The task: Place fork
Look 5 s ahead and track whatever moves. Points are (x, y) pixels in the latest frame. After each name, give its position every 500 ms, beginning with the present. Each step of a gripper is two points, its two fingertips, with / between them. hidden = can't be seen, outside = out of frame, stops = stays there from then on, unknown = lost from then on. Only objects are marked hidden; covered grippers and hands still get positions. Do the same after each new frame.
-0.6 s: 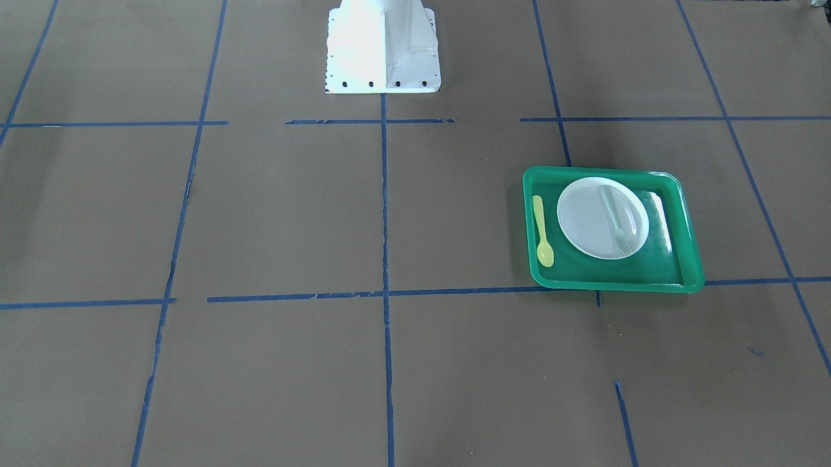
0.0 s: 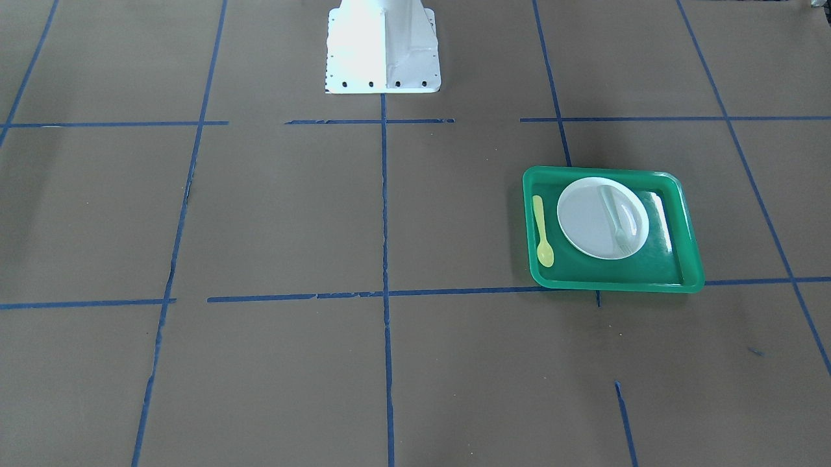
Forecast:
pale plastic fork: (615, 218) (615, 218) (615, 218) (615, 218) (615, 218) (615, 218) (617, 218) (621, 213) (625, 209) (636, 212) (651, 217)
robot's left gripper: outside (760, 188)/(712, 185) (671, 204)/(623, 201) (650, 225)/(607, 223) (636, 221)/(595, 220) (630, 222)/(595, 222) (622, 224)/(601, 224) (614, 223)/(607, 223) (619, 213)/(612, 212) (652, 218)/(645, 218) (675, 227)/(668, 227)

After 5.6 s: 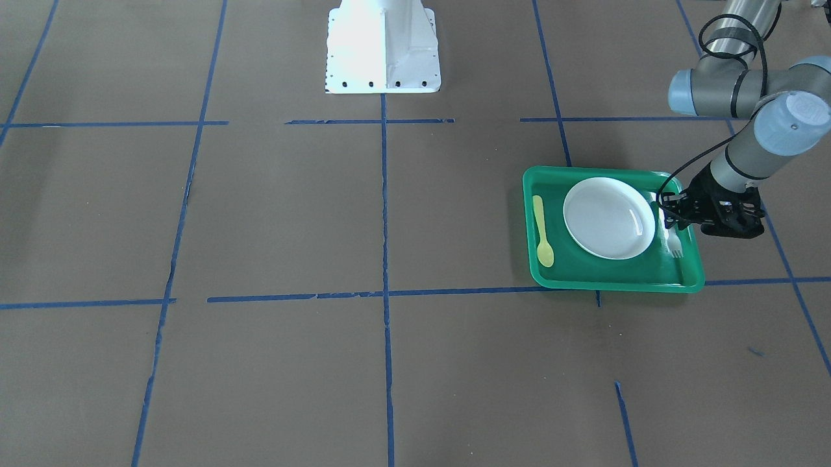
robot's left gripper: (676, 228)/(666, 227) (698, 229)/(656, 224) (779, 230)/(725, 216) outside outside outside outside outside stops

